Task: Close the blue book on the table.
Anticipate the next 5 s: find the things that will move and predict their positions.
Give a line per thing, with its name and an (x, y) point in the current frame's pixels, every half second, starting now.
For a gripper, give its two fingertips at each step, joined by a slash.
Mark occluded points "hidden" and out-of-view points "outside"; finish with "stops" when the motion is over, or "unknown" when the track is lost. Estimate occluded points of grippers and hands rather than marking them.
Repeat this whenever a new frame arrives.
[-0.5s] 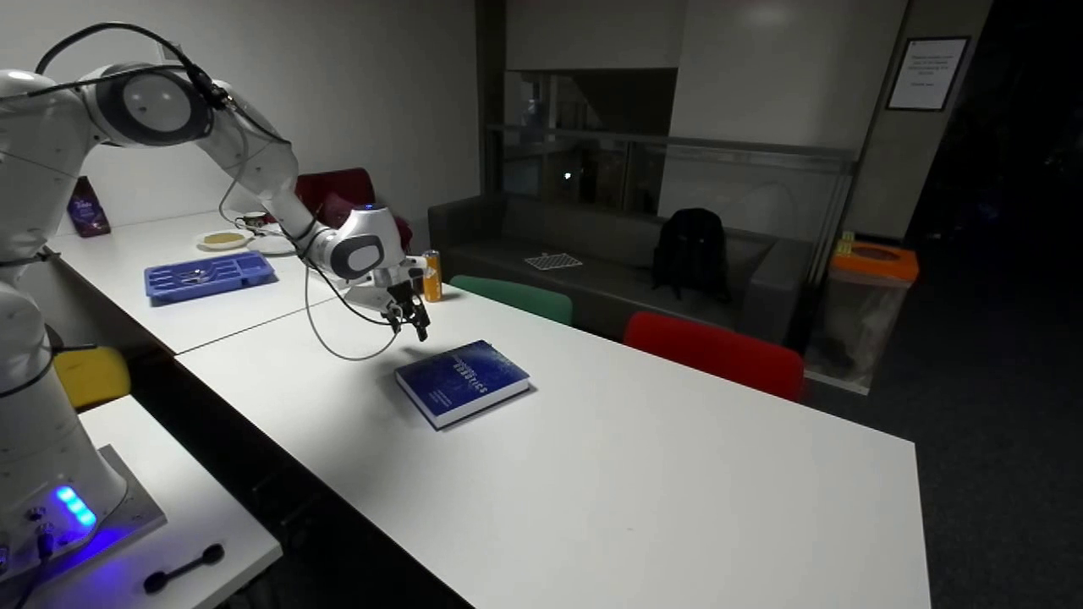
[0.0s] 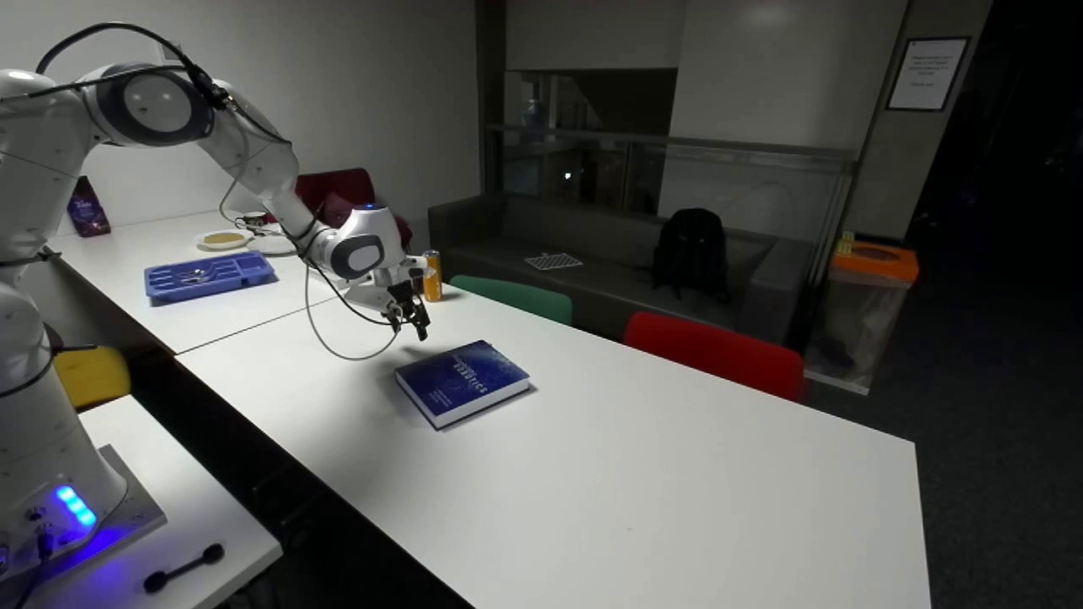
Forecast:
gripper: (423, 339)/(399, 332) (420, 342)/(397, 335) (420, 344)/(399, 334) (419, 347)/(400, 337) (422, 353)/(404, 341) (425, 355)/(408, 343) (426, 359)/(409, 347) (424, 363)/(407, 350) (424, 365)/(410, 351) stops

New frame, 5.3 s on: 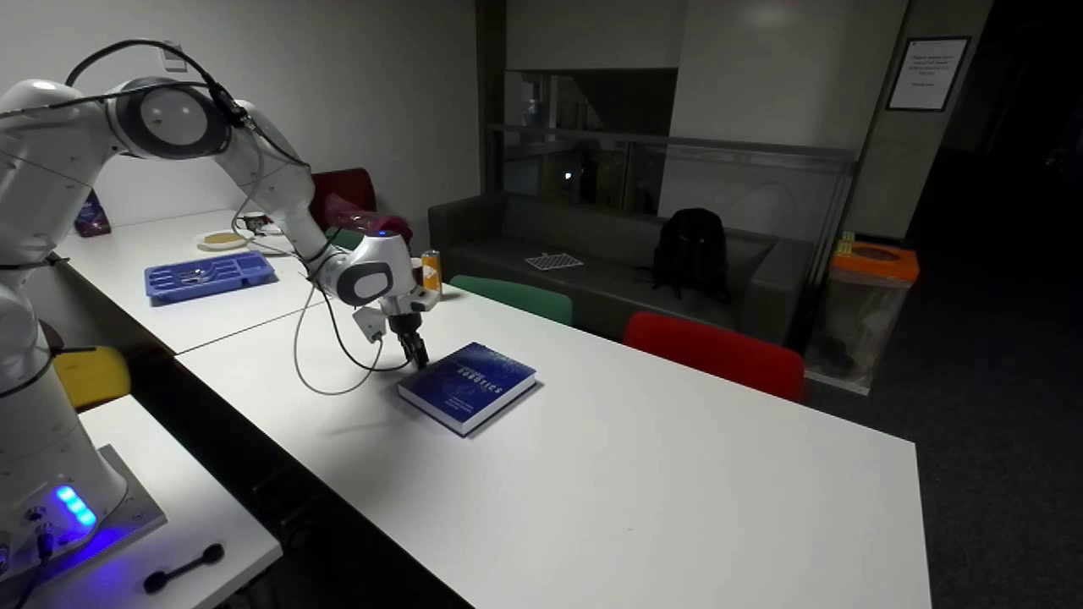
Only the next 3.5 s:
gripper: (424, 374)/(411, 359) (425, 370)/(412, 356) (424, 353)/(411, 339) (429, 330)/(416, 316) (418, 317)/(406, 301) (390, 314)/(377, 298) (375, 311)/(361, 295) unknown

